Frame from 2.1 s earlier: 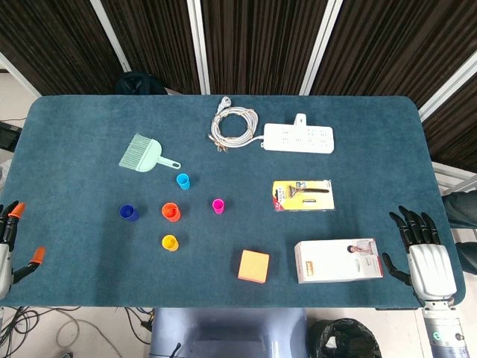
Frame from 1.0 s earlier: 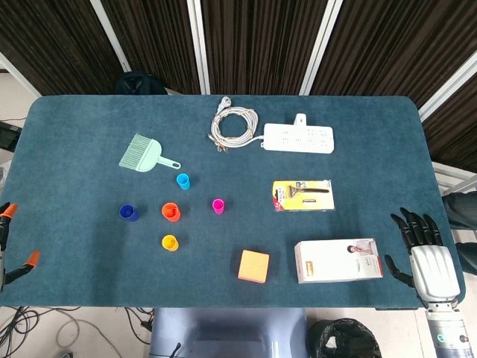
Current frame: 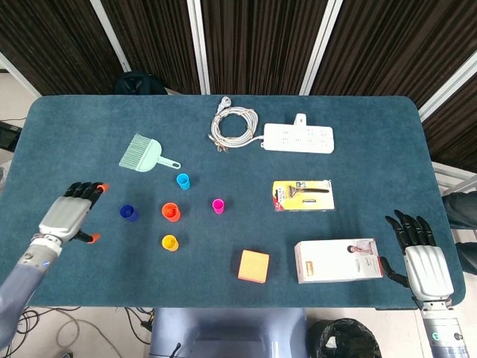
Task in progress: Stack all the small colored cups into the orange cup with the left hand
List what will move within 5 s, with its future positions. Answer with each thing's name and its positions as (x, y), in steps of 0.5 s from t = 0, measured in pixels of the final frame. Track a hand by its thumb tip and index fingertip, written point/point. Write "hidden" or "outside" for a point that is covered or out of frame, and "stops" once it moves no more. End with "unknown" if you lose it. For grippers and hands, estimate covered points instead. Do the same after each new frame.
dark blue cup: (129, 213) (129, 213) (129, 213) (129, 213) (134, 212) (153, 206) (159, 204) (164, 206) (170, 209) (171, 211) hidden
left hand: (98, 236)/(107, 186) (118, 230)/(128, 188) (125, 226)/(133, 199) (128, 221)/(134, 202) (132, 219)/(138, 202) (151, 214)/(157, 196) (157, 213)/(164, 195) (162, 215)/(169, 196) (167, 217)/(175, 199) (165, 222)/(182, 186) (162, 246)/(190, 208)
right hand: (382, 258)/(386, 217) (385, 256)/(391, 215) (386, 256)/(392, 214) (385, 255)/(392, 214) (386, 254)/(393, 213) (387, 254)/(396, 213) (389, 254)/(398, 213) stops

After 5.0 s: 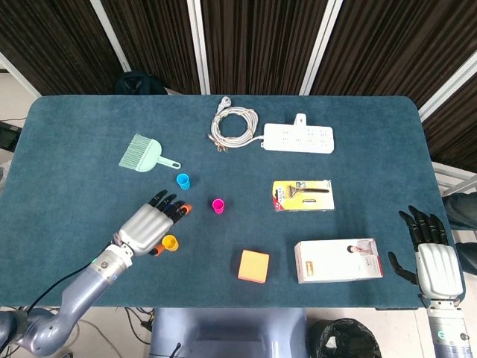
yellow cup: (170, 243) (170, 243) (170, 243) (170, 243) (172, 241) (172, 224) (171, 210) stops
left hand: (162, 246)/(190, 208) (157, 260)/(181, 231) (167, 257)/(186, 235) (167, 252)/(182, 235) (168, 248)/(180, 233) (167, 230)/(179, 215) (165, 217)/(176, 201) (163, 215)/(173, 199) (161, 217)/(174, 194) (162, 209)/(177, 173) (167, 194)/(178, 159)

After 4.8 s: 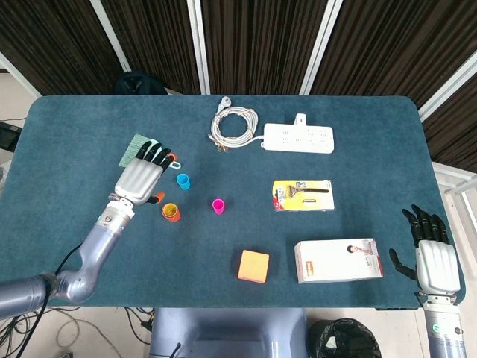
light blue cup: (183, 181) (183, 181) (183, 181) (183, 181) (184, 181) (189, 177) (165, 191) (159, 201) (169, 207) stops
left hand: (163, 195)/(175, 157) (171, 193)/(183, 162) (180, 193)/(189, 168) (180, 191)/(189, 170) (181, 189)/(189, 172) (186, 185)/(193, 169) (160, 198)/(168, 181) (155, 209)/(164, 192) (165, 213)/(174, 197) (165, 217)/(176, 201) (167, 215)/(185, 186)
right hand: (391, 250)/(403, 210) (397, 247)/(410, 207) (401, 245)/(414, 207) stops

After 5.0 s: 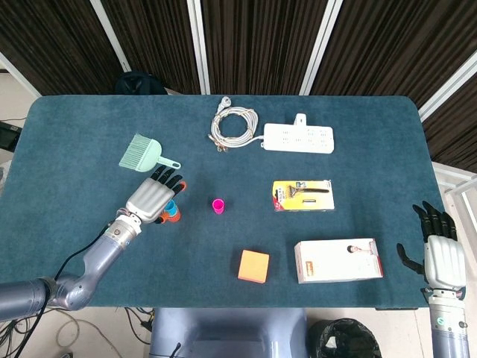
pink cup: (218, 206) (218, 206) (218, 206) (218, 206) (218, 206) (215, 205) (199, 198) (173, 203) (170, 208) stops
left hand: (167, 215)/(185, 186) (171, 216)/(192, 177) (200, 210)/(220, 176) (212, 215)/(227, 193) (215, 213)/(226, 197) (212, 211)/(222, 197) (195, 204)/(206, 188) (168, 209)/(178, 194) (165, 214)/(175, 198) (163, 215)/(176, 195) (160, 218)/(181, 178)

